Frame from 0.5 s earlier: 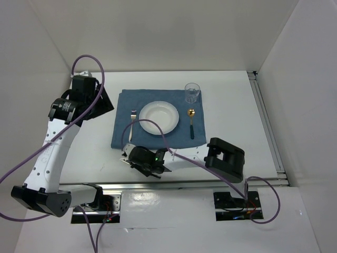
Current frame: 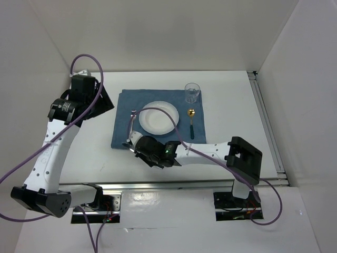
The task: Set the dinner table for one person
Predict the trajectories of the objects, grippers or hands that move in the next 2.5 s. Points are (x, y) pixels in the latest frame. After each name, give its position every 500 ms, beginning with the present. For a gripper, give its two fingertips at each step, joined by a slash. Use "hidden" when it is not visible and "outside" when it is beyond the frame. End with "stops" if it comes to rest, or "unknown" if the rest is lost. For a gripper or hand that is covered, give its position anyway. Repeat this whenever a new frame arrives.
silver table knife: (143, 155) (173, 122) (190, 120) (188, 123) (187, 125) (186, 125)
robot's right gripper: (146, 158)/(147, 157) (171, 126)/(173, 125) (190, 124)/(192, 124) (188, 125)/(190, 125) (181, 121)/(187, 123) (201, 97)/(218, 104)

